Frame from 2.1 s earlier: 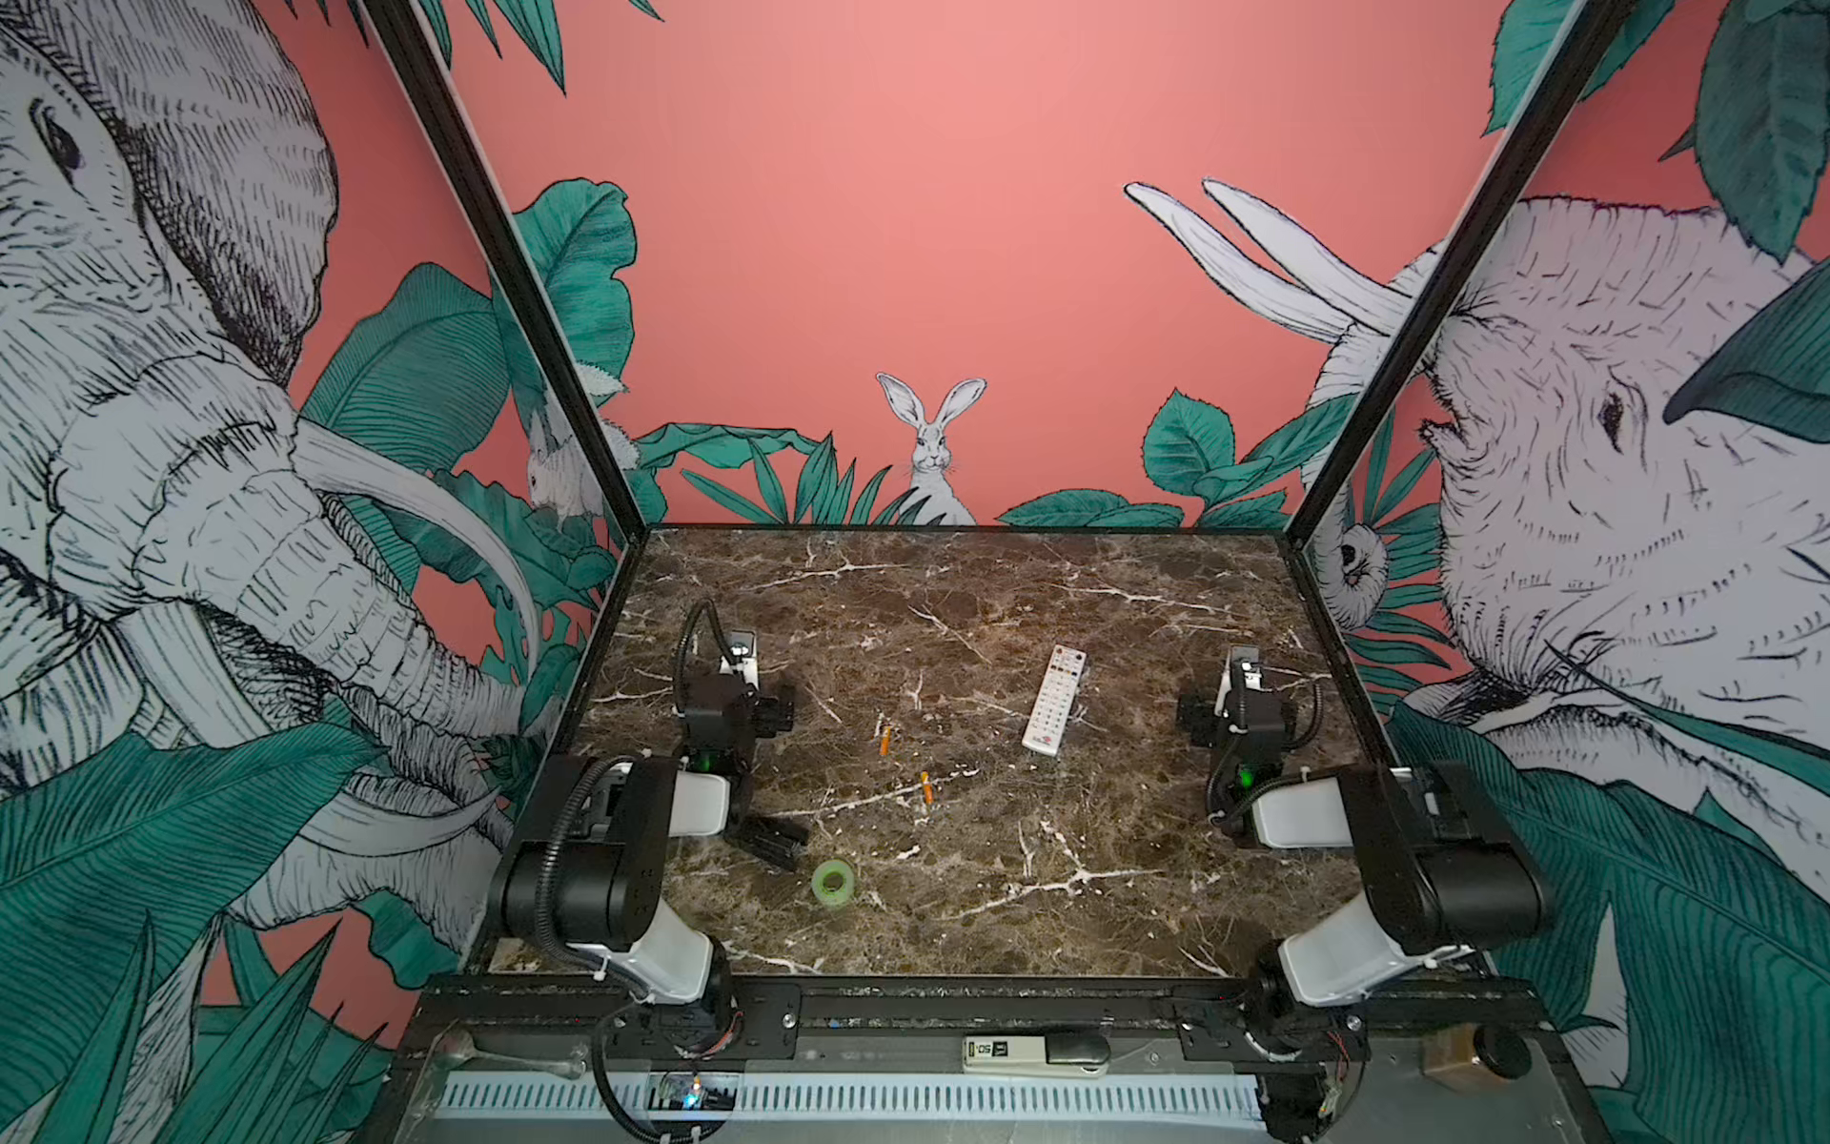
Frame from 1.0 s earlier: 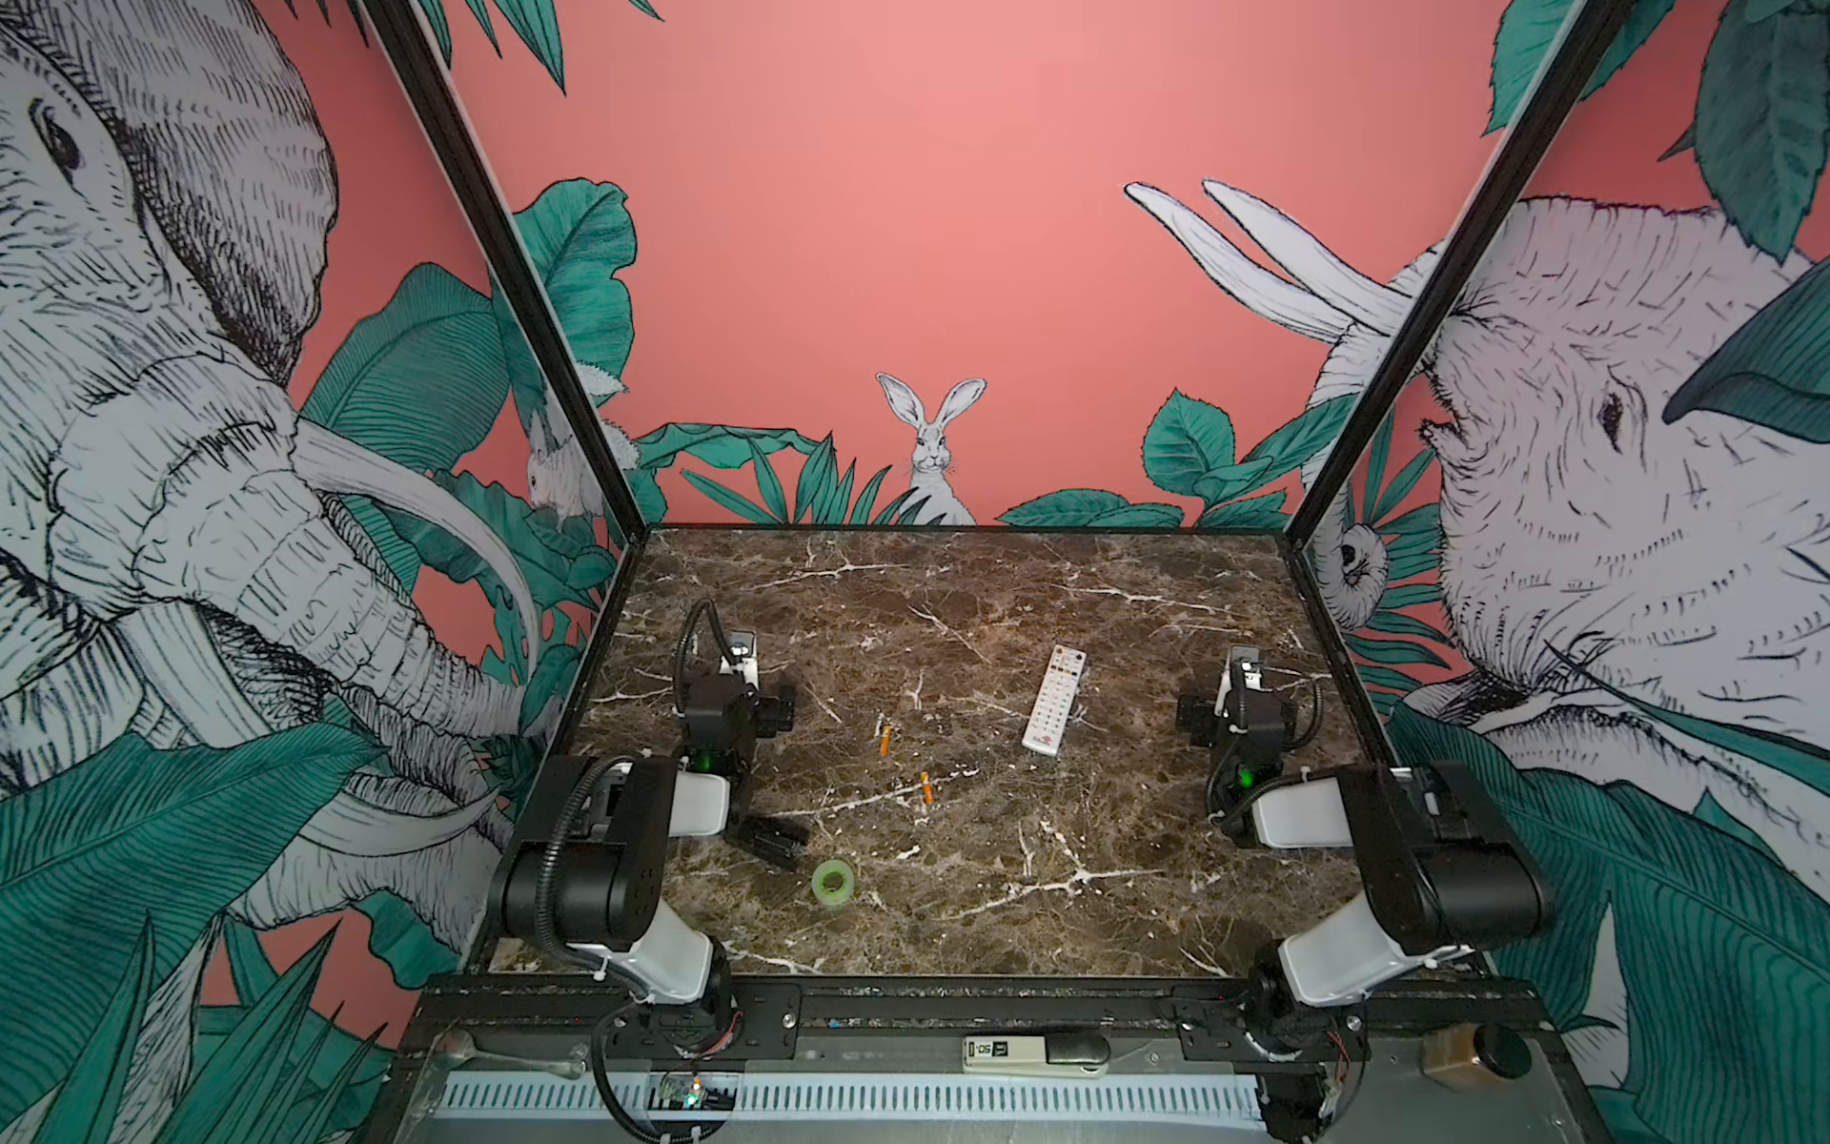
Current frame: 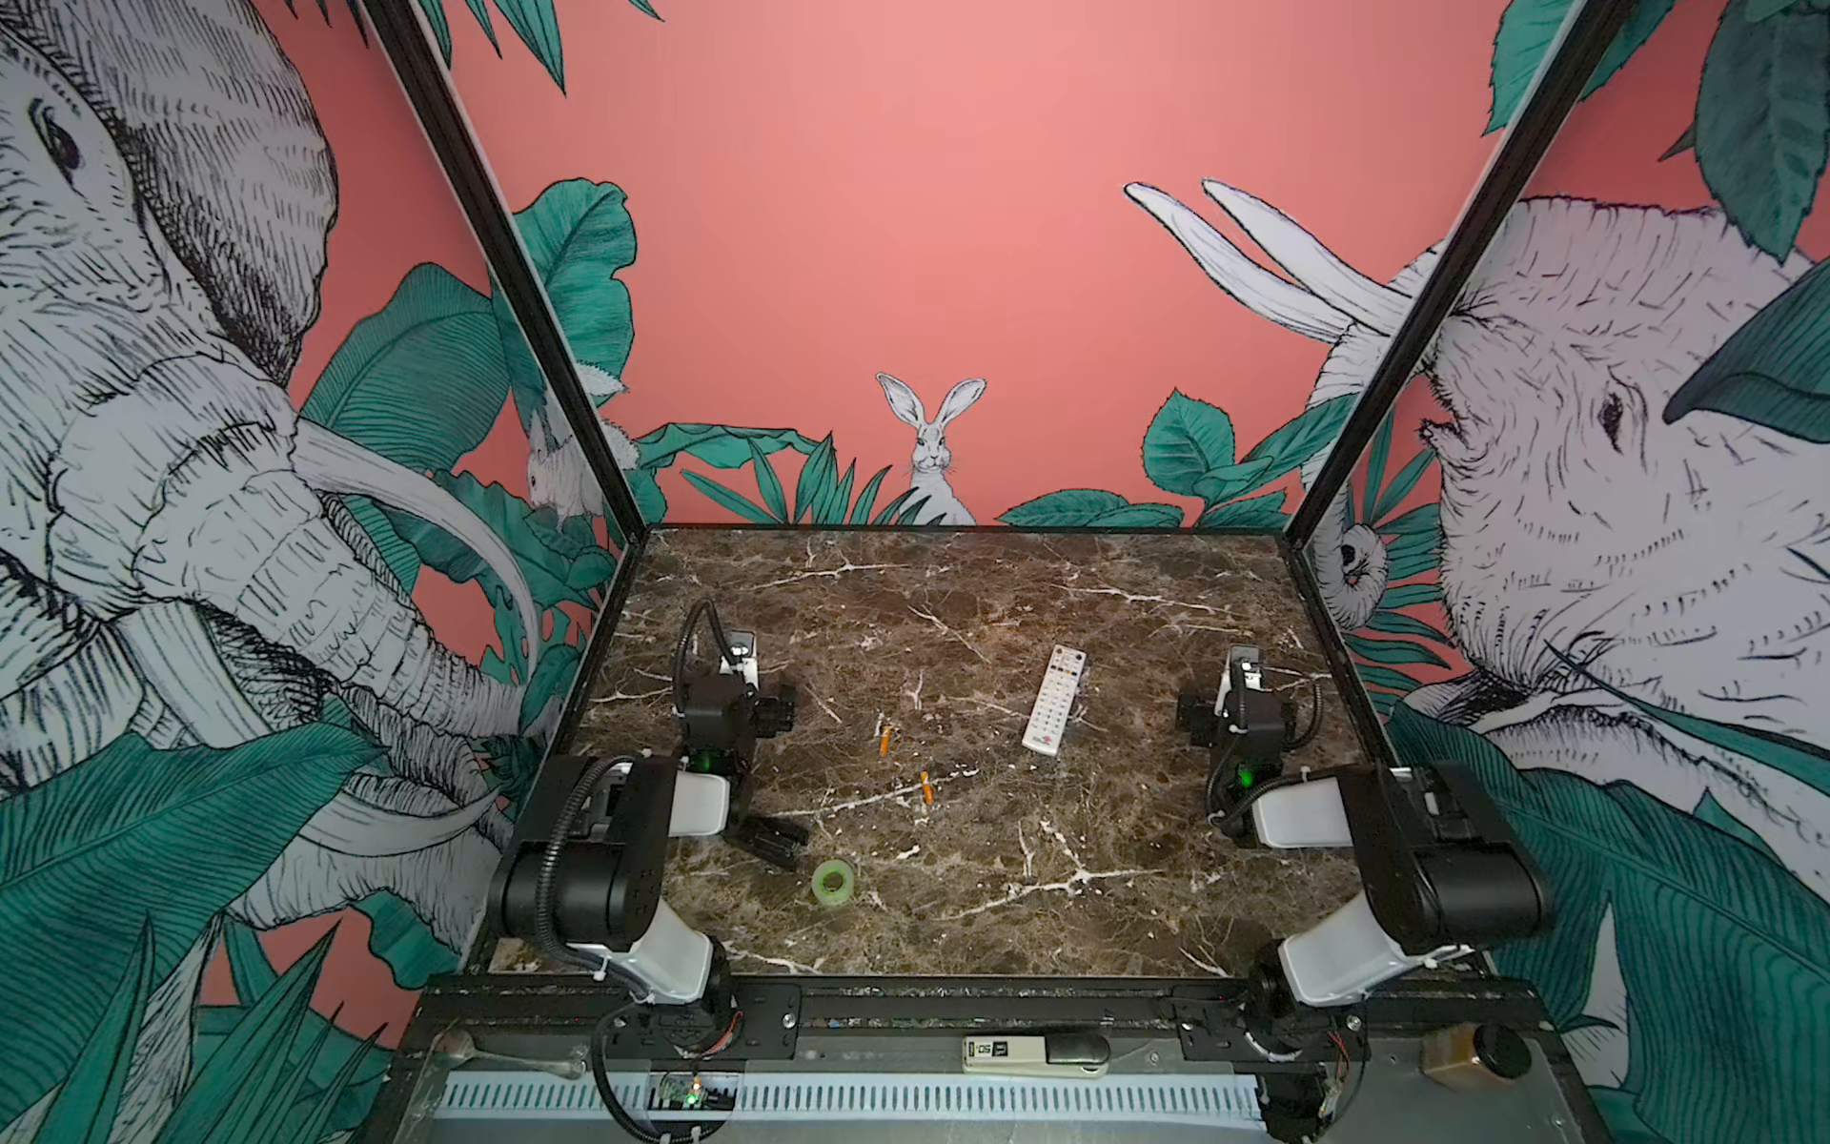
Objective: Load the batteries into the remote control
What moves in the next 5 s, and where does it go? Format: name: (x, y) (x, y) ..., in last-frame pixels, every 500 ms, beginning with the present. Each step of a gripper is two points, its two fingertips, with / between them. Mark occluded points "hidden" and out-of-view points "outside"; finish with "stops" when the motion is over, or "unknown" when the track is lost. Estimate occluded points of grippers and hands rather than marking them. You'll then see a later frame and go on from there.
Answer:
left gripper: (795, 715)/(795, 692) (795, 715)/(795, 692) (795, 715)/(795, 692) (795, 715)/(795, 692) (795, 715)/(795, 692) (795, 715)/(795, 692) (795, 714)/(795, 690) (803, 705)/(803, 675) (841, 684)/(843, 649) (966, 706)/(981, 669) (1061, 729)/(1078, 695)
right gripper: (1178, 724)/(1178, 701) (1178, 724)/(1178, 701) (1178, 724)/(1178, 701) (1178, 724)/(1178, 701) (1178, 724)/(1178, 701) (1178, 724)/(1178, 701) (1179, 725)/(1179, 701) (1186, 722)/(1187, 696) (1198, 686)/(1201, 658) (1155, 724)/(1161, 692) (1149, 732)/(1155, 698)

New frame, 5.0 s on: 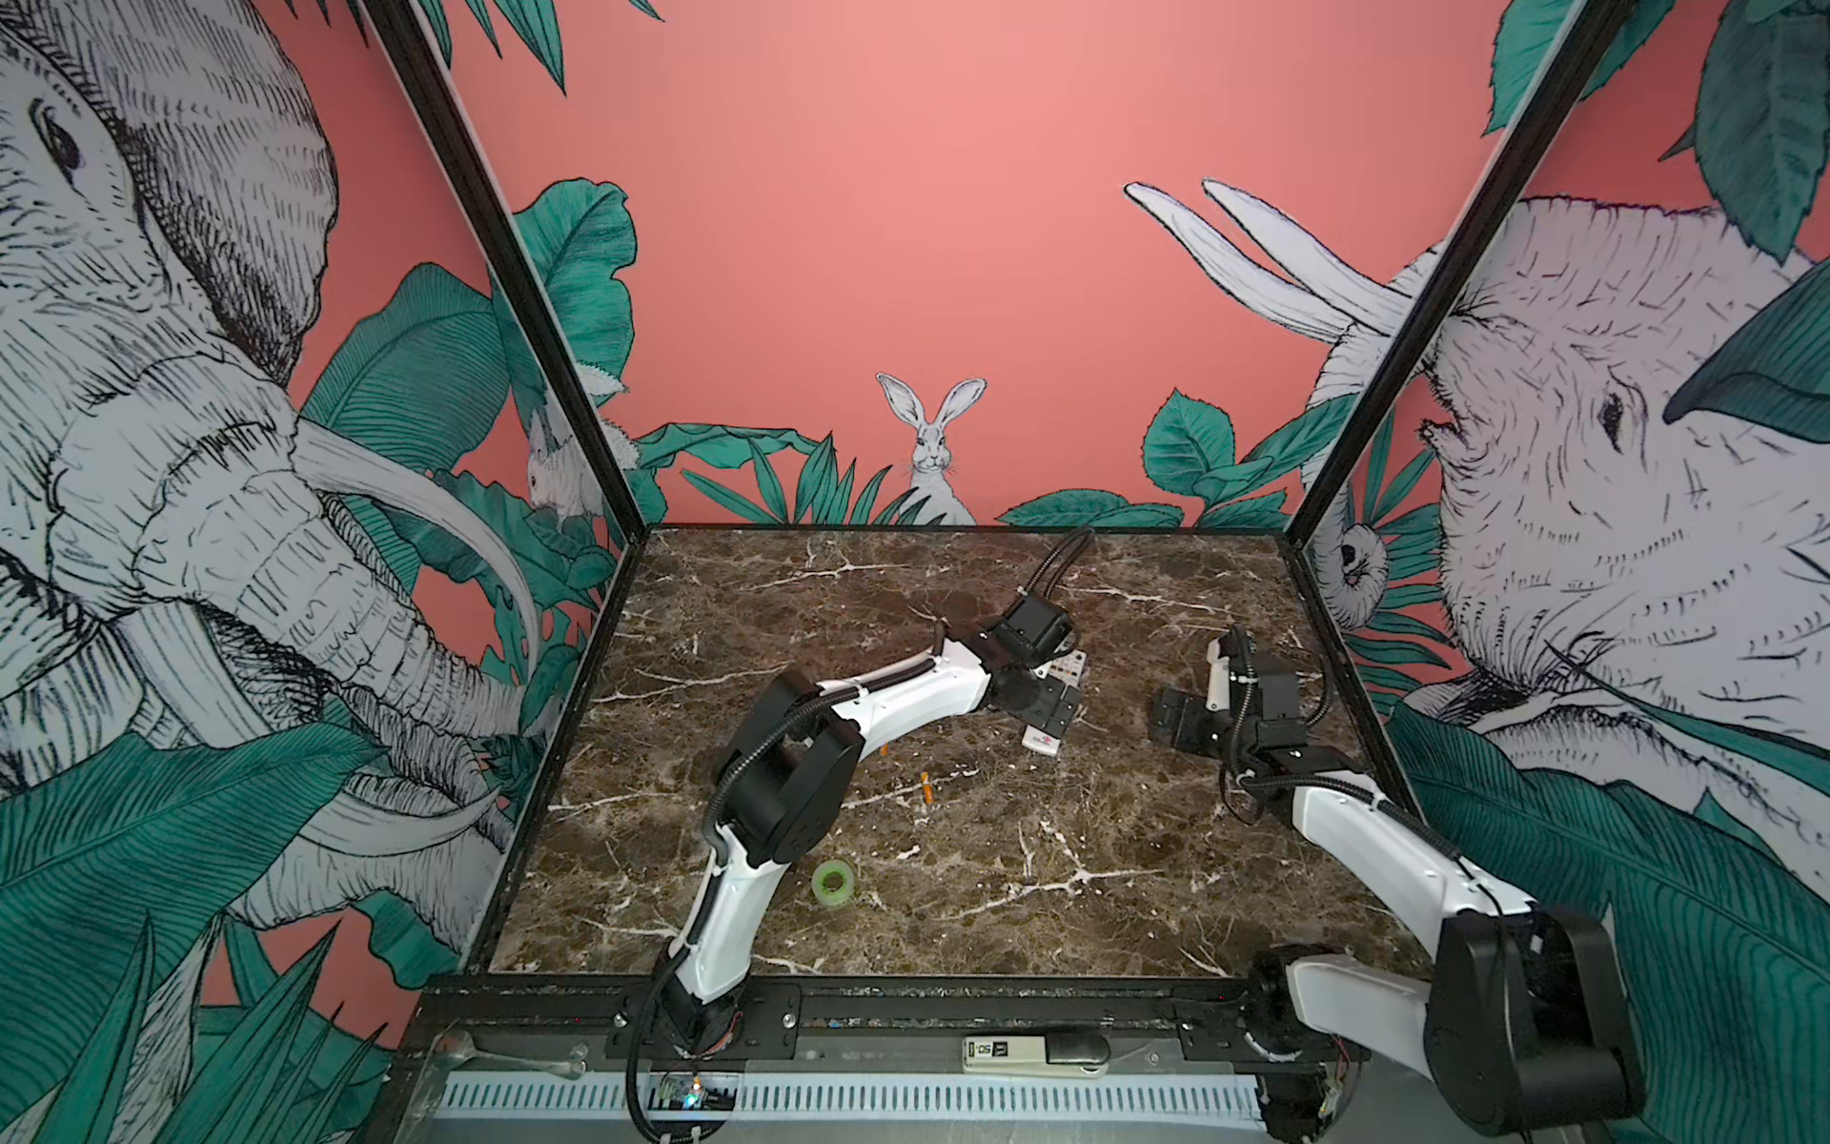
white remote control: (1055, 701) (1055, 701) (1055, 702) (1048, 708) (1028, 719) (1012, 724) (1012, 724) (1012, 724) (1012, 724) (1008, 723) (997, 721)
left gripper: (1061, 729)/(1078, 695) (1065, 742)/(1083, 713) (1063, 744)/(1080, 715) (1052, 749)/(1069, 719) (1030, 761)/(1047, 731) (1012, 766)/(1029, 732) (1024, 756)/(1044, 724) (1033, 755)/(1053, 725) (1038, 742)/(1058, 713) (1032, 731)/(1052, 704) (1018, 723)/(1036, 696)

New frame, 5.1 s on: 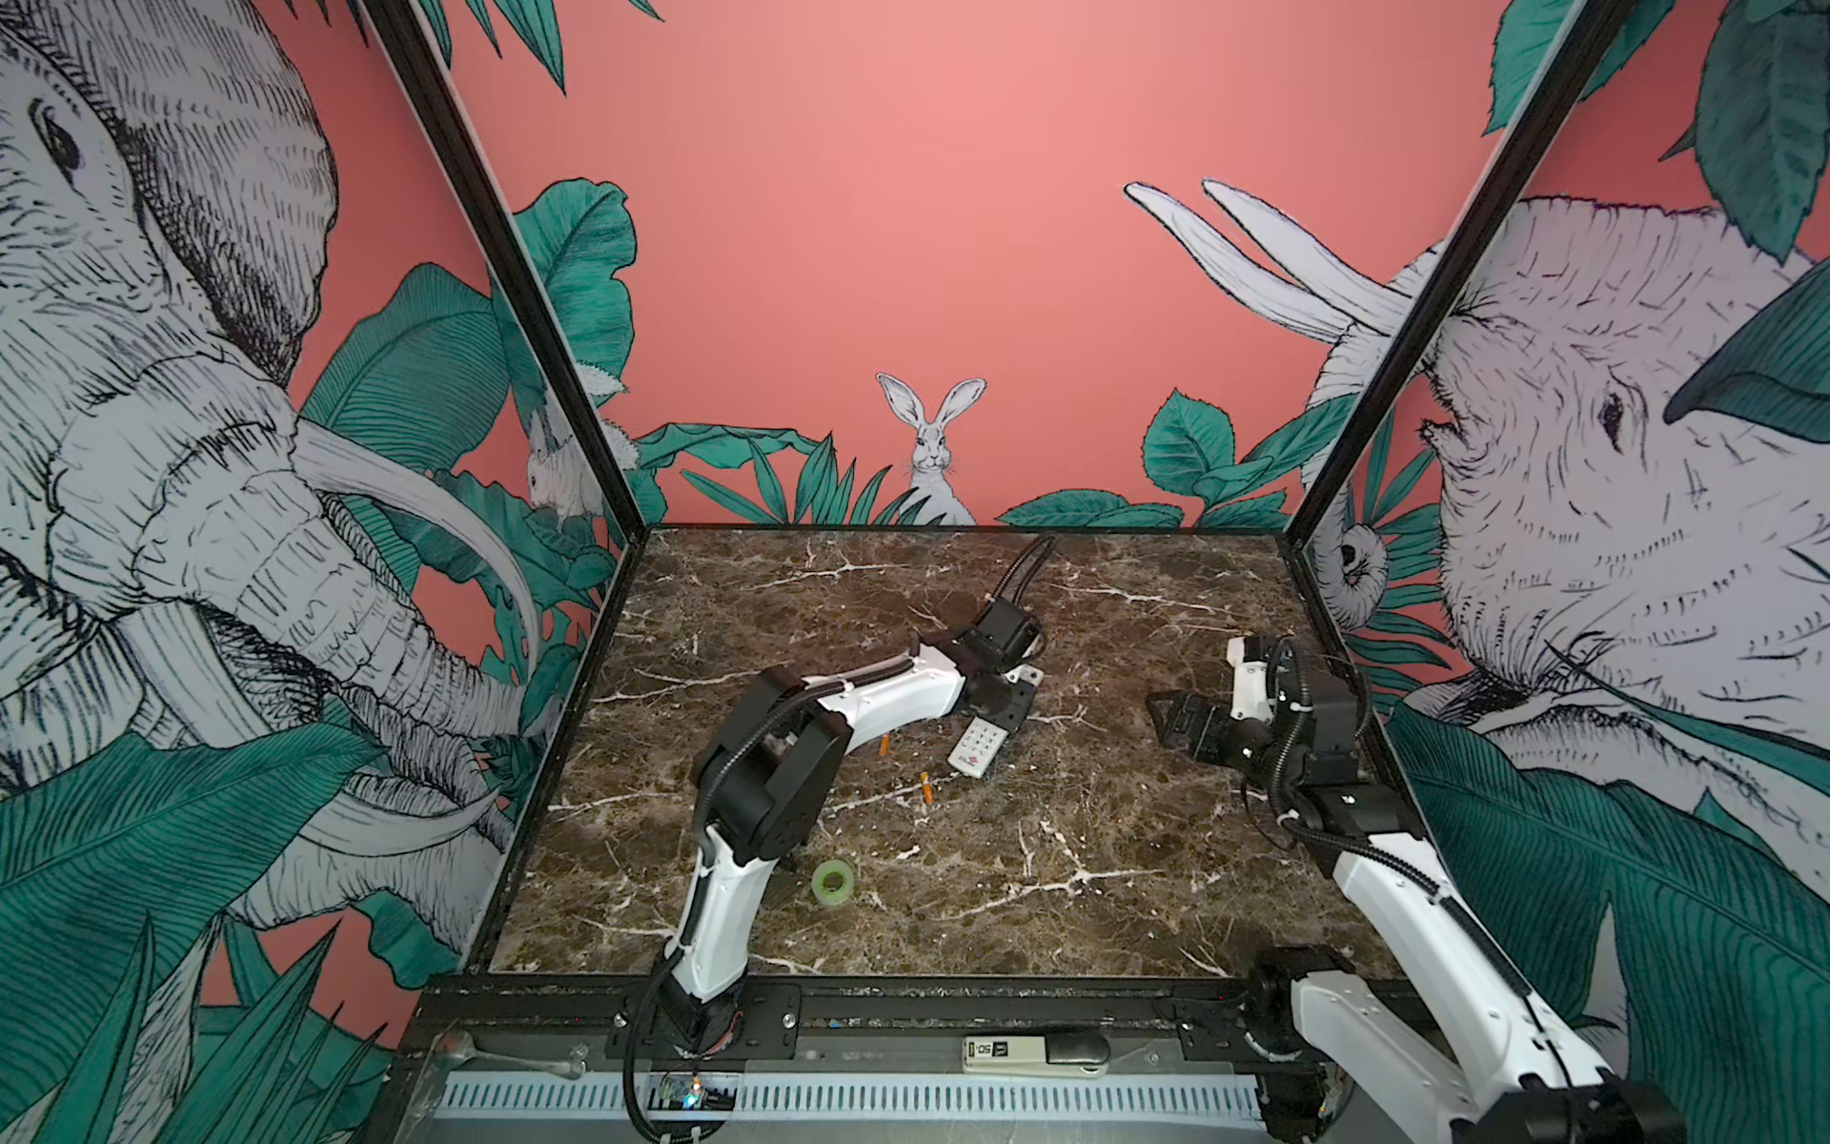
white remote control: (995, 721) (981, 672) (996, 653) (1011, 633) (1024, 617) (1024, 615) (1024, 615) (1026, 619) stops
left gripper: (1015, 721)/(1032, 695) (992, 678)/(1009, 655) (1008, 654)/(1022, 633) (1023, 631)/(1034, 612) (1036, 611)/(1044, 594) stops
right gripper: (1158, 732)/(1147, 698) (1161, 724)/(1132, 675) (1118, 707)/(1102, 667) (1075, 691)/(1071, 659) (1034, 680)/(1039, 657) (1009, 689)/(1008, 674) stops

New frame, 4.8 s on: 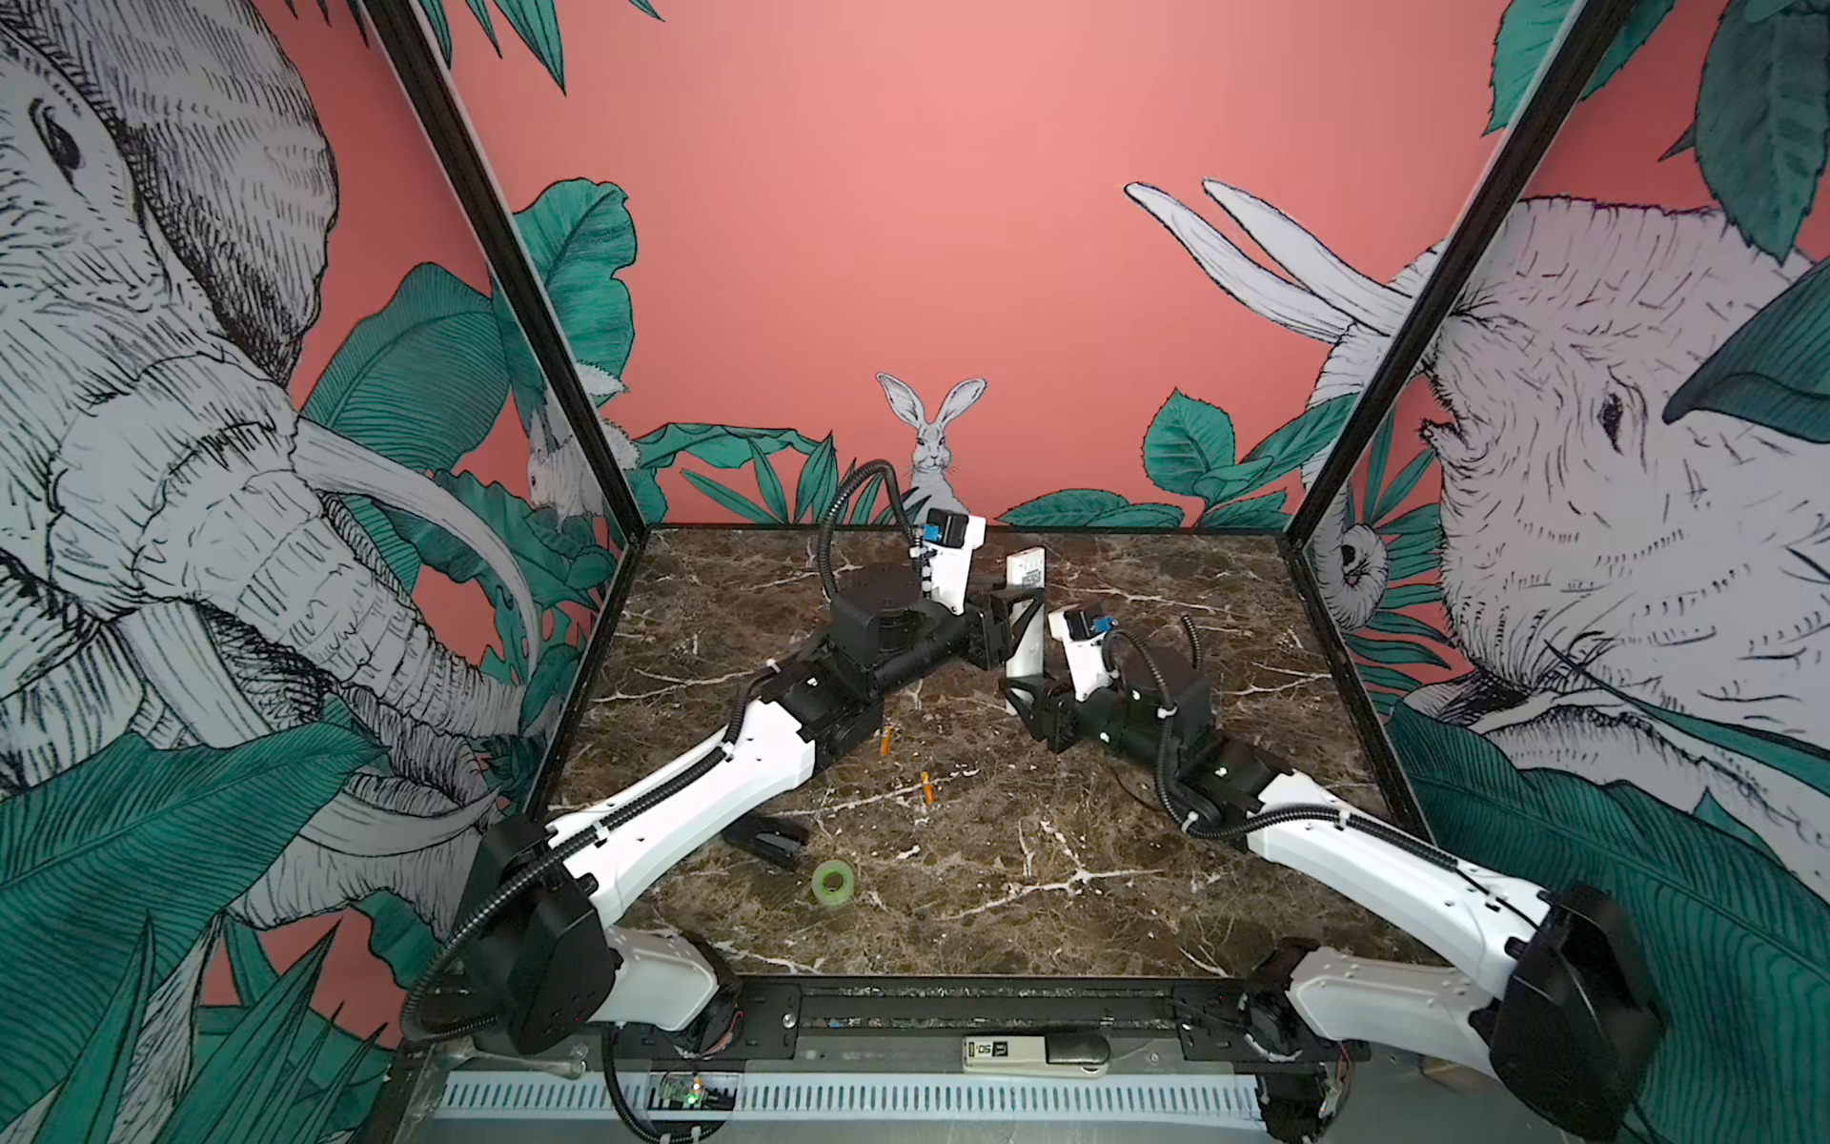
white remote control: (1024, 632) (1024, 632) (1019, 634) (1004, 639) (978, 658) (958, 695) (961, 704) stops
white battery cover: (1024, 675) (1024, 675) (1019, 677) (1006, 682) (978, 704) (952, 741) (955, 752) stops
left gripper: (1035, 612)/(1041, 589) (1035, 612)/(1044, 589) (1033, 614)/(1041, 592) (1016, 615)/(1025, 594) (995, 629)/(1004, 612) (975, 672)/(984, 655) (981, 678)/(989, 661) stops
right gripper: (1009, 698)/(1004, 681) (1009, 698)/(1004, 681) (1005, 700)/(999, 683) (1001, 724)/(991, 704) (1026, 786)/(1004, 764) (1006, 784)/(989, 761) (981, 801)/(964, 786) (973, 803)/(959, 789) (965, 804)/(954, 791) stops

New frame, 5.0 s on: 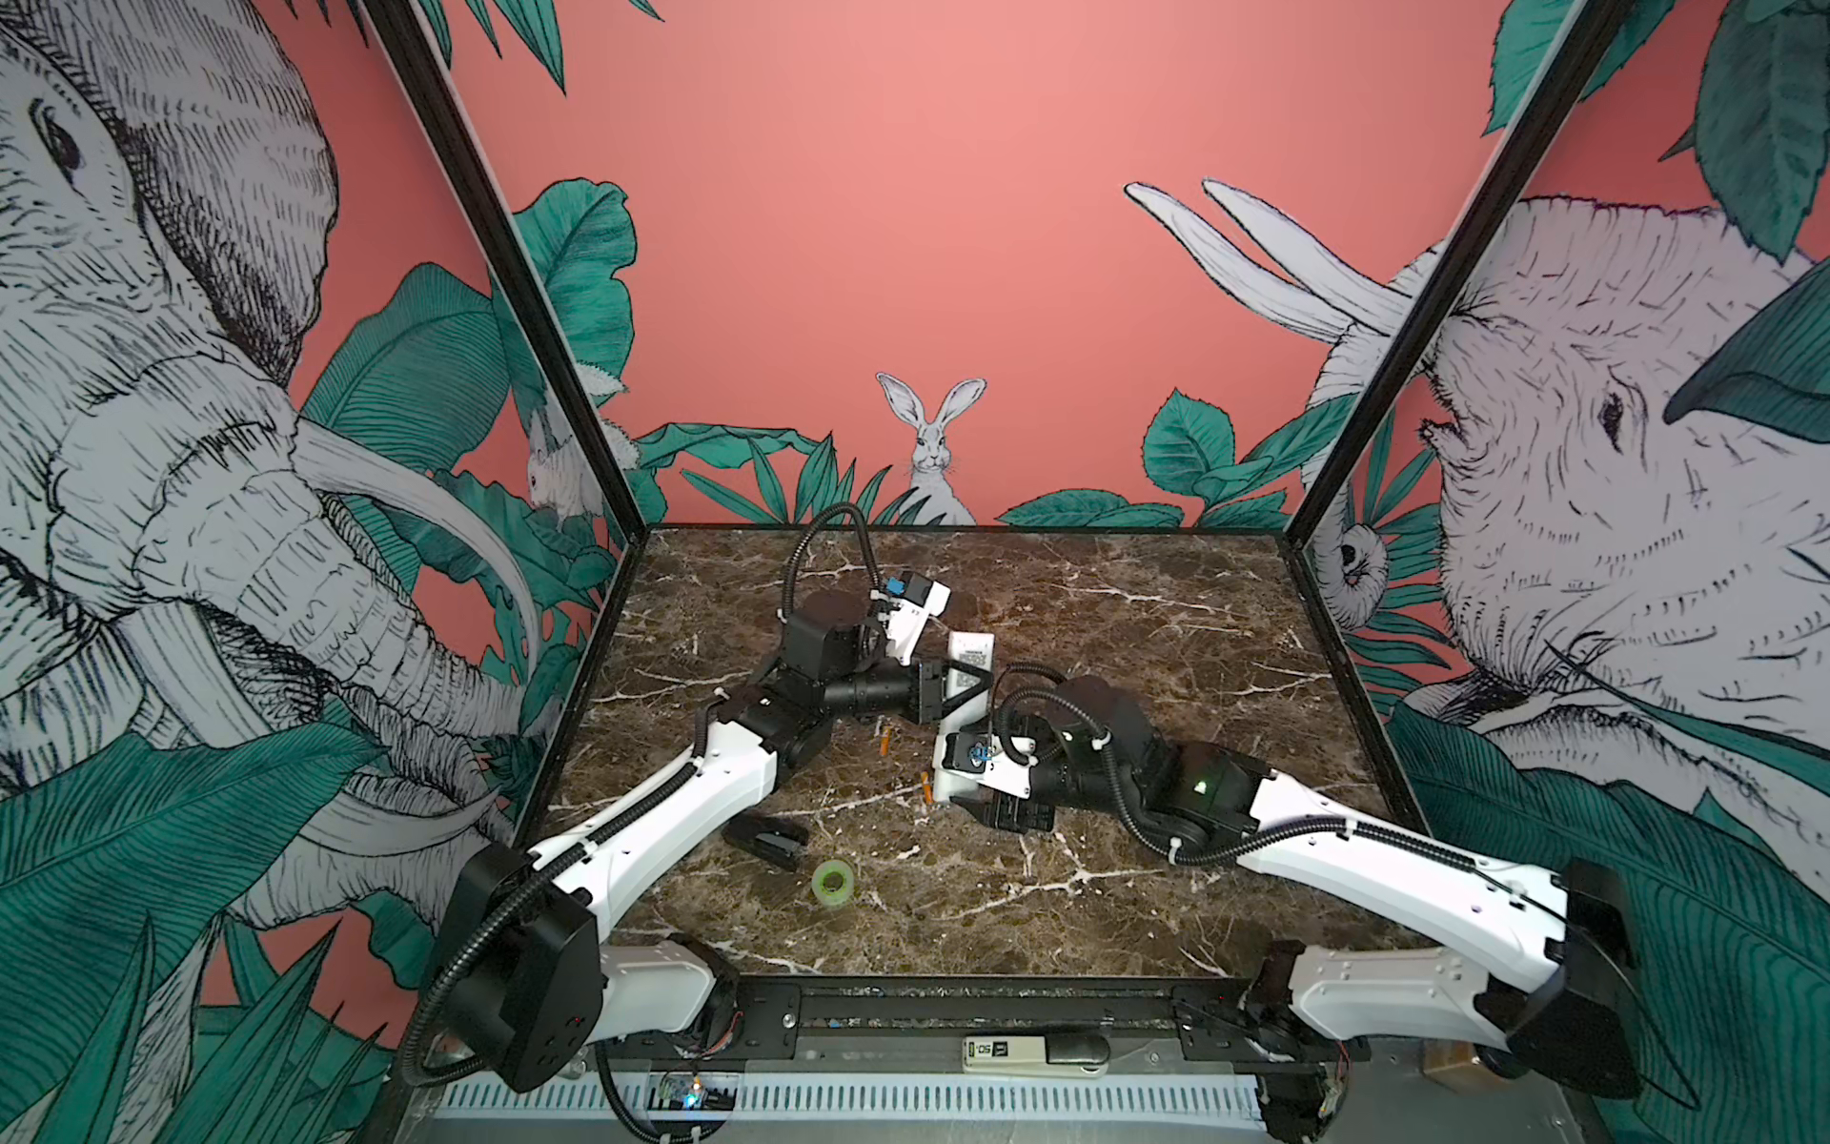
right gripper: (958, 804)/(946, 792) (959, 805)/(948, 794) (962, 807)/(950, 796) (964, 811)/(953, 799) (969, 822)/(955, 803) (997, 792)/(966, 758) (981, 777)/(951, 744) (971, 765)/(948, 735) (970, 756)/(951, 727) (968, 747)/(954, 722) (965, 738)/(956, 719)

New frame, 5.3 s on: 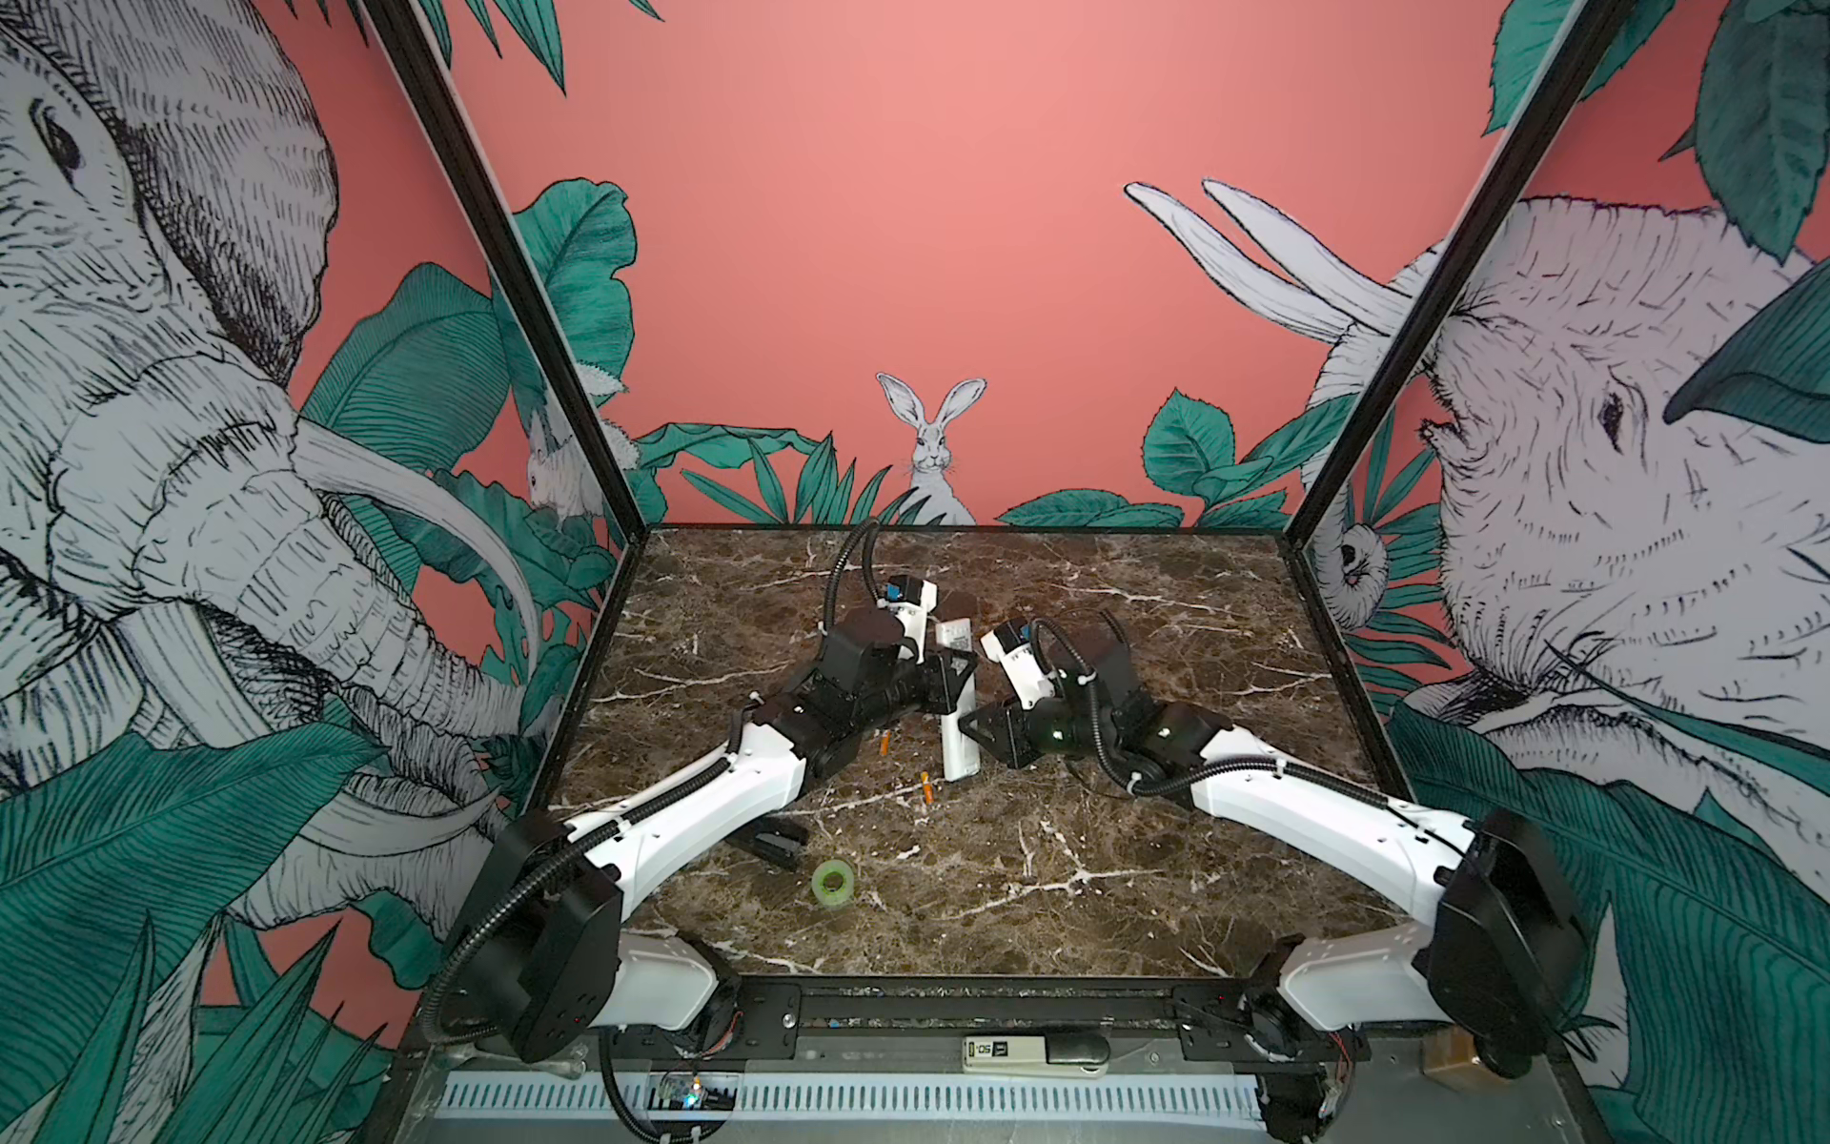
white remote control: (958, 701) (958, 701) (958, 699) (949, 694) (933, 699) (912, 706) (888, 709) (886, 714) (884, 715) (871, 715) (861, 715)
white battery cover: (961, 744) (963, 744) (969, 740) (988, 734) (1034, 739) (1063, 761) (1069, 789) (1072, 804) stops
left gripper: (969, 675)/(978, 655) (969, 675)/(978, 655) (969, 675)/(978, 655) (959, 670)/(968, 650) (942, 675)/(950, 655) (922, 683)/(930, 663) (898, 686)/(906, 666) (894, 691)/(903, 671) (893, 690)/(901, 670) (878, 689)/(887, 669) (866, 689)/(875, 669)
right gripper: (964, 732)/(958, 718) (965, 732)/(960, 718) (968, 729)/(963, 716) (985, 725)/(977, 712) (1029, 730)/(1023, 716) (1056, 753)/(1050, 739) (1061, 782)/(1055, 768) (1063, 796)/(1055, 781) (1066, 800)/(1055, 784) (1059, 784)/(1046, 762) (1052, 769)/(1038, 744)

